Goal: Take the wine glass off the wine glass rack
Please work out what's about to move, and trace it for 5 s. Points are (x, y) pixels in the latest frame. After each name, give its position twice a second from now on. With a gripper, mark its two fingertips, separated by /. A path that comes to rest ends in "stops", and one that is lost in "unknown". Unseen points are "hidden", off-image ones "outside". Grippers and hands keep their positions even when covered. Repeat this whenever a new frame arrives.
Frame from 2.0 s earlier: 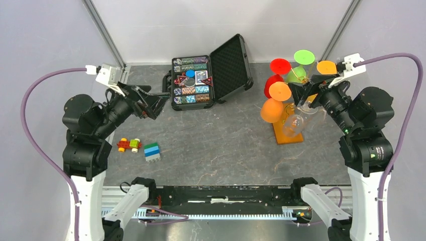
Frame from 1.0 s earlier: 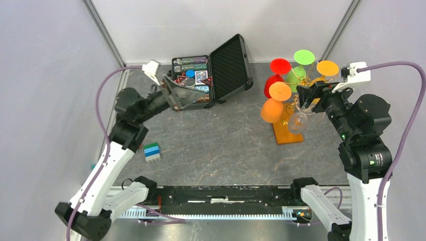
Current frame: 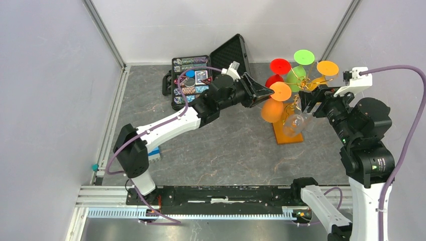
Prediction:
orange wine glass: (275, 104) (279, 103) (278, 104) (275, 104) (272, 102) (270, 97) (274, 94) (282, 93) (284, 102) (271, 110) (238, 102)
robot's left gripper: (269, 96)/(273, 91) (272, 91)/(275, 88) (275, 95)/(279, 91) (275, 94)/(277, 92) (274, 91)/(274, 91) (273, 86)/(273, 86) (278, 78)/(278, 78) (284, 85)/(284, 85) (288, 93)/(288, 93) (275, 104)/(275, 104) (236, 94)/(236, 94)
robot's right gripper: (301, 90)/(319, 89) (301, 90)/(319, 89) (300, 91)/(318, 91) (302, 92)/(320, 92) (304, 92)/(322, 93) (304, 93)/(323, 93) (305, 92)/(324, 92) (304, 93)/(325, 93) (302, 95)/(325, 94) (289, 100)/(311, 94) (271, 104)/(285, 91)

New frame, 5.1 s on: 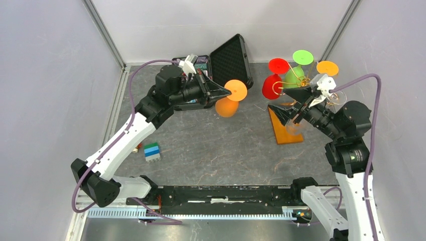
orange wine glass: (230, 100) (226, 102) (222, 106) (220, 112) (219, 118) (216, 134) (210, 140) (205, 144) (205, 143) (212, 146) (214, 147)
robot's left gripper: (231, 93)/(231, 93) (224, 95)/(224, 95) (220, 93)/(220, 93) (218, 99)/(218, 99) (217, 101)/(217, 101) (215, 104)/(218, 93) (200, 109)/(207, 100) (183, 142)/(193, 134) (187, 154)/(196, 144) (196, 153)/(202, 141) (196, 157)/(204, 141)
robot's right gripper: (269, 103)/(282, 89) (254, 107)/(268, 82) (222, 119)/(228, 99) (225, 113)/(229, 105) (225, 107)/(225, 107) (227, 104)/(227, 104) (227, 111)/(228, 110) (221, 123)/(233, 114) (224, 124)/(236, 117) (229, 124)/(242, 117) (230, 124)/(242, 118)

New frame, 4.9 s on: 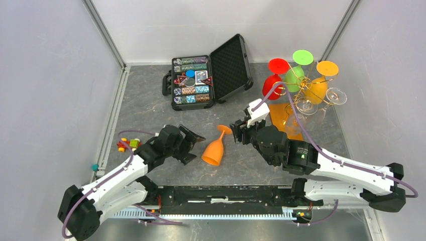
orange wine glass: (216, 147) (211, 146) (209, 143) (201, 136) (182, 127) (162, 122) (154, 121) stops
robot's left gripper: (196, 154)/(203, 139) (202, 160)/(210, 146) (203, 148)/(204, 144) (202, 132)/(202, 132) (190, 116)/(190, 116) (169, 121)/(169, 121) (159, 118)/(159, 118) (151, 102)/(160, 100) (153, 91)/(171, 87) (168, 92)/(182, 90) (169, 92)/(182, 89)
robot's right gripper: (231, 124)/(243, 117) (227, 127)/(240, 120) (230, 128)/(243, 122) (232, 128)/(245, 122) (235, 127)/(247, 121) (235, 128)/(248, 122) (238, 128)/(251, 122) (239, 127)/(254, 121) (242, 92)/(267, 77) (258, 76)/(277, 62) (264, 73)/(276, 61)

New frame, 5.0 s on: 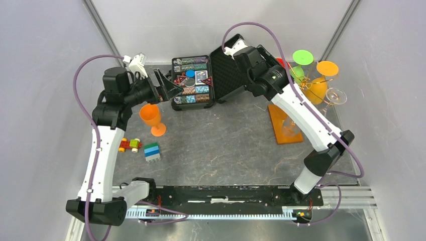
red wine glass: (274, 80) (274, 80) (273, 81) (274, 79) (276, 71) (279, 70) (261, 75) (243, 81) (227, 85) (215, 86) (211, 85)
robot's left gripper: (169, 92)/(182, 89) (170, 95)/(183, 92) (170, 94)/(183, 91) (170, 95)/(183, 91) (170, 95)/(183, 91) (171, 94)/(183, 90) (171, 93)/(183, 90) (174, 92)/(185, 90) (184, 98)/(192, 97) (185, 95)/(189, 94) (206, 95)/(208, 93)
robot's right gripper: (264, 73)/(276, 61) (270, 73)/(276, 66) (276, 66)/(276, 66) (279, 65)/(279, 65) (279, 57)/(279, 57) (287, 57)/(287, 57) (285, 67)/(285, 67) (273, 68)/(273, 68) (251, 71)/(251, 71) (239, 75)/(239, 75) (237, 72)/(237, 72)

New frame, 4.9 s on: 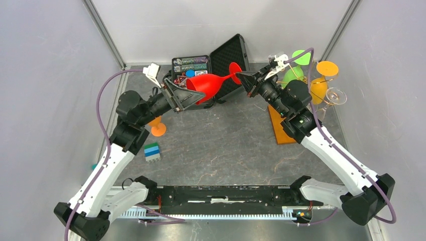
red wine glass: (210, 85) (213, 85) (207, 88) (192, 107) (180, 123) (175, 122) stops
robot's left gripper: (203, 94)/(204, 93) (210, 90)/(210, 90) (208, 92)/(208, 92) (195, 109)/(195, 109) (187, 125)/(187, 125) (184, 122)/(184, 122) (178, 114)/(183, 114) (175, 103)/(193, 106) (186, 99)/(203, 102) (188, 101)/(204, 105) (188, 102)/(204, 105)
robot's right gripper: (237, 72)/(237, 72) (238, 73)/(238, 73) (234, 78)/(240, 75) (235, 83)/(245, 76) (254, 89)/(269, 79) (262, 92)/(278, 83) (265, 94)/(282, 85) (285, 83)/(311, 73) (286, 69)/(303, 58) (298, 63)/(309, 55) (296, 62)/(304, 55)

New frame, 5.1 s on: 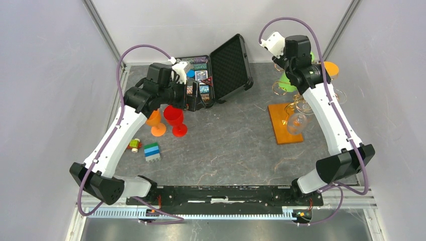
robot's right gripper: (295, 63)/(302, 56) (294, 63)/(301, 56) (297, 60)/(299, 58) (301, 58)/(301, 58) (302, 58)/(302, 58) (299, 59)/(299, 59) (296, 62)/(297, 60) (294, 65)/(297, 62) (293, 71)/(299, 63) (292, 69)/(300, 59) (295, 60)/(300, 54)

